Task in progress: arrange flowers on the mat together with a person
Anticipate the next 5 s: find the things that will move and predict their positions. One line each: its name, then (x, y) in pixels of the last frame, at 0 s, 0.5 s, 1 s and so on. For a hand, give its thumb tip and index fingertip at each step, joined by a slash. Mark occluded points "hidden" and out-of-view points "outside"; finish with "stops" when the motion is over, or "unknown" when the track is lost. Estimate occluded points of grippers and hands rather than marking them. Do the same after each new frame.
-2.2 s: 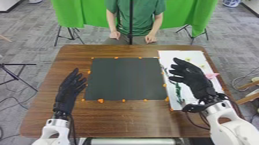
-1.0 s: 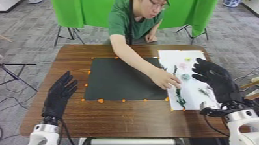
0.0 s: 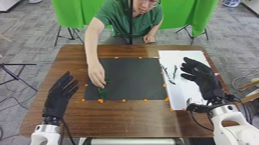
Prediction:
branched sprig with buds: hidden hidden hidden hidden hidden hidden (211, 97) (211, 97) (213, 96) (215, 96) (207, 83)
right robot hand: (180, 75)/(180, 68) (180, 77)/(179, 70) (179, 78)/(178, 72) (180, 78)/(179, 72) (180, 79)/(180, 72) (195, 82)/(198, 79) (214, 87)/(222, 88) (216, 93)/(229, 91) (215, 97)/(224, 95) (214, 101)/(219, 100) (209, 88)/(214, 85)
human hand on the left: (105, 83)/(103, 87) (107, 83)/(102, 88) (109, 83)/(101, 89) (115, 60)/(109, 65) (120, 37)/(118, 40) (121, 33)/(120, 36) stops

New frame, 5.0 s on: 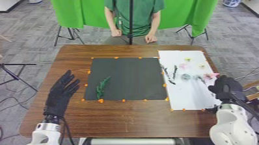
branched sprig with buds: (207, 83) (152, 64) (127, 86) (124, 88) stops
left robot hand: (79, 86)/(79, 80) (79, 87)/(79, 81) (83, 88)/(83, 82) (86, 89)/(86, 82) (87, 88)/(87, 81) (88, 87)/(88, 81) (88, 87)/(89, 81) (88, 87)/(88, 81) (78, 87)/(77, 80) (72, 89)/(71, 81) (73, 89)/(72, 82)
right robot hand: (209, 88)/(214, 85) (155, 67)/(158, 64) (128, 86)/(129, 81) (127, 89)/(125, 84) (124, 89)/(123, 83) (123, 88)/(121, 82) (122, 88)/(121, 81) (118, 83)/(122, 76) (145, 75)/(143, 63) (187, 70)/(186, 58) (201, 68)/(204, 60)
human hand on the left: (121, 33)/(119, 36) (121, 33)/(119, 36) (121, 33)/(119, 36) (121, 33)/(119, 36) (121, 33)/(119, 36) (121, 33)/(119, 36) (121, 33)/(119, 36) (121, 33)/(119, 36) (121, 33)/(119, 36) (121, 33)/(120, 36) (134, 43)/(132, 46)

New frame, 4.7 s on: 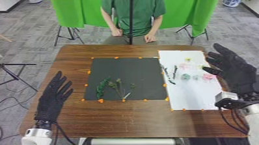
dark forked sprig: (170, 75) (170, 75) (170, 75) (165, 77) (153, 84) (145, 88) stops
left robot hand: (72, 89)/(71, 82) (73, 88)/(72, 81) (74, 87)/(73, 80) (75, 86)/(74, 80) (76, 87)/(76, 80) (77, 87)/(77, 81) stops
right robot hand: (203, 68)/(206, 59) (199, 68)/(202, 60) (196, 69)/(199, 61) (192, 69)/(195, 62) (189, 71)/(191, 63) (186, 72)/(187, 64) (184, 73)/(184, 67) (184, 71)/(186, 63) (182, 78)/(186, 63) (185, 78)/(189, 65) (185, 78)/(188, 68)
human hand on the left: (122, 33)/(120, 36) (142, 49)/(140, 52) (163, 66)/(160, 68) (169, 78)/(166, 81) (154, 85)/(151, 87) (138, 74)/(135, 76) (121, 38)/(118, 41) (119, 31)/(118, 34) (120, 34)/(119, 37) stops

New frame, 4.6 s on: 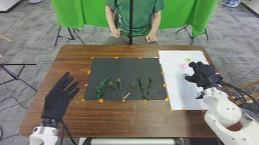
round teal flower: (186, 77) (186, 77) (186, 77) (158, 73) (95, 69) (92, 83) (94, 83) (94, 84) stops
left robot hand: (79, 88)/(78, 82) (78, 88)/(78, 81) (77, 87)/(77, 81) (71, 87)/(71, 80) (69, 86)/(69, 80) (72, 84)/(72, 78) (73, 84)/(73, 77) (73, 85)/(73, 78) (73, 85)/(73, 79) (73, 86)/(72, 79) (72, 86)/(70, 79)
right robot hand: (185, 78)/(189, 65) (185, 78)/(188, 69) (185, 79)/(186, 72) (157, 75)/(156, 69) (95, 69)/(91, 63) (89, 81)/(85, 77) (91, 81)/(87, 77) (99, 75)/(94, 67) (107, 69)/(101, 58) (115, 64)/(108, 48) (189, 64)/(187, 56)

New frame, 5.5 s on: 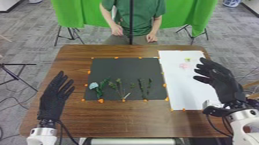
small pale blue flower: hidden (196, 77) (196, 77) (194, 76) (113, 62) (106, 75) stops
right robot hand: (193, 77)/(194, 70) (200, 81)/(200, 74) (195, 82)/(195, 75) (194, 82)/(194, 75) (187, 81)/(187, 74) (186, 77)/(186, 70) (187, 81)/(187, 75) (189, 79)/(187, 74) (199, 74)/(200, 64) (209, 73)/(211, 63) (211, 77)/(211, 70)
human hand on the left: (122, 31)/(121, 35) (129, 50)/(129, 54) (195, 74)/(201, 73) (191, 76)/(194, 75) (114, 60)/(113, 63) (108, 74)/(106, 76) (102, 59)/(98, 62) (118, 38)/(116, 42) (121, 35)/(120, 38) stops

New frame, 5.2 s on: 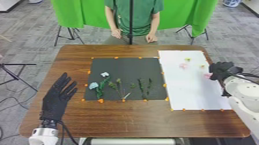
large pink flower: (210, 75) (184, 70) (153, 62) (119, 74) (112, 78) (112, 79) (113, 80) stops
left robot hand: (77, 88)/(76, 82) (78, 88)/(77, 82) (79, 88)/(78, 81) (80, 87)/(79, 81) (81, 86)/(81, 80) (81, 86)/(81, 80) (81, 86)/(81, 80) (81, 87)/(80, 81) (79, 89)/(78, 82) stops
right robot hand: (210, 78)/(210, 72) (186, 73)/(185, 67) (157, 65)/(156, 60) (122, 75)/(119, 69) (115, 79)/(111, 72) (114, 76)/(112, 66) (113, 73)/(112, 60) (123, 70)/(123, 55) (176, 67)/(175, 58) (197, 72)/(196, 65) (196, 80)/(195, 74)
human hand on the left: (121, 35)/(120, 38) (121, 35)/(120, 38) (121, 35)/(120, 38) (121, 35)/(120, 38) (121, 35)/(120, 38) (121, 35)/(120, 38) (121, 35)/(120, 38) (121, 34)/(120, 38) (122, 33)/(121, 37) (111, 35)/(109, 38) (97, 37)/(94, 41)

